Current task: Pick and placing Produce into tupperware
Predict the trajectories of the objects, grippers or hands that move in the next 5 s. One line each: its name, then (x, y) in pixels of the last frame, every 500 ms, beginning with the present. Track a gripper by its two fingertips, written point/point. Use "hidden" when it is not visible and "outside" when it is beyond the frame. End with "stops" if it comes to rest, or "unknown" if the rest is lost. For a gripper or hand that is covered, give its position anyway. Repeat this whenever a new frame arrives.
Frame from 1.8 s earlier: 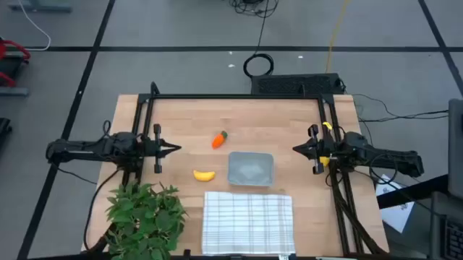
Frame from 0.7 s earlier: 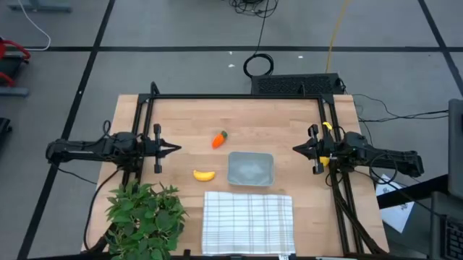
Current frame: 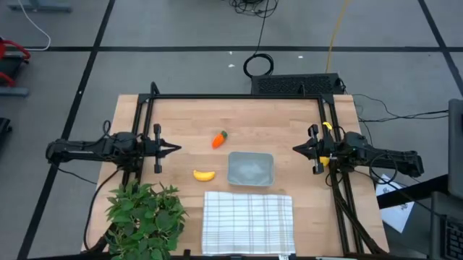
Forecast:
robot's left gripper: (182, 147)/(182, 148) (182, 147)/(182, 148) (182, 147)/(182, 148) (182, 147)/(182, 148) (179, 142)/(179, 143) (180, 141)/(180, 141) (195, 146)/(195, 146) (201, 153)/(201, 156) (202, 157)/(203, 168) (204, 168)/(204, 180) (205, 169)/(205, 182)

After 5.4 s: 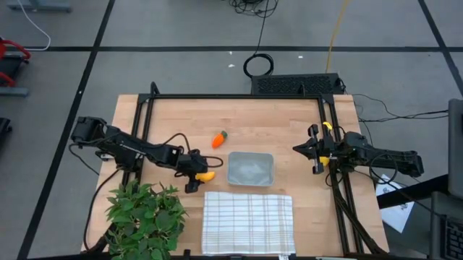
yellow toy banana: (204, 176) (204, 176) (204, 176) (204, 171) (204, 166) (207, 152) (215, 146) (226, 150) (239, 157) (250, 169) (251, 170)
robot's left gripper: (205, 170)/(204, 183) (205, 169)/(204, 183) (205, 170)/(203, 183) (206, 173)/(205, 181) (204, 166)/(203, 173) (206, 149)/(206, 156) (217, 145)/(218, 152) (226, 144)/(226, 152) (242, 155)/(241, 162) (250, 166)/(249, 173) (251, 166)/(251, 173)

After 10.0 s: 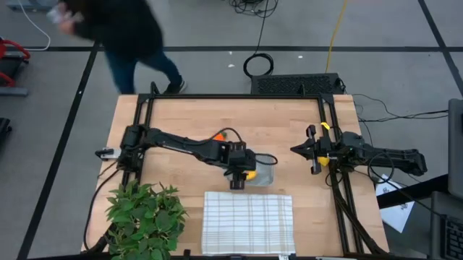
robot's left gripper: (248, 164)/(248, 173) (244, 162)/(244, 162) (237, 145)/(237, 145) (219, 148)/(219, 148) (205, 154)/(205, 154) (199, 159)/(199, 159) stops
robot's right gripper: (291, 149)/(291, 149) (291, 149)/(291, 149) (291, 149)/(291, 149) (291, 149)/(291, 149) (291, 149)/(291, 149) (290, 148)/(290, 148) (290, 145)/(290, 145) (290, 145)/(290, 145) (290, 146)/(290, 146) (290, 144)/(290, 144) (292, 138)/(293, 132)

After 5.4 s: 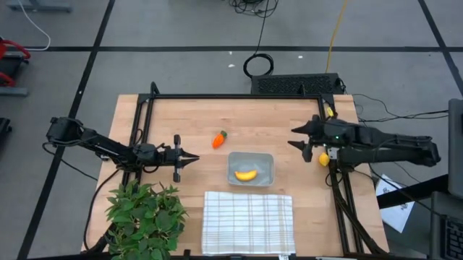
robot's right gripper: (288, 141)/(292, 131) (298, 140)/(304, 131) (311, 152)/(317, 143) (315, 158)/(323, 145) (319, 159)/(327, 144) (322, 162)/(331, 149) (320, 163)/(328, 150) (323, 165)/(330, 151) (323, 165)/(330, 151) (322, 165)/(330, 152) (327, 165)/(334, 151)

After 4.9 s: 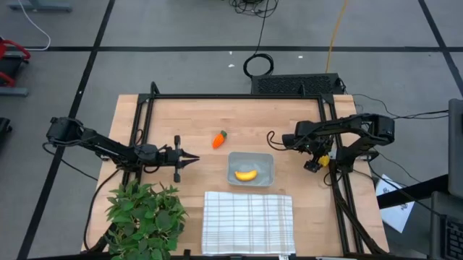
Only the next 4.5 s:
robot's right gripper: (324, 166)/(330, 152) (319, 167)/(327, 153) (318, 168)/(326, 154) (321, 168)/(329, 154) (324, 167)/(333, 154) (321, 170)/(329, 158) (322, 169)/(329, 159) (324, 167)/(329, 160) (321, 166)/(326, 159) (315, 163)/(320, 156)

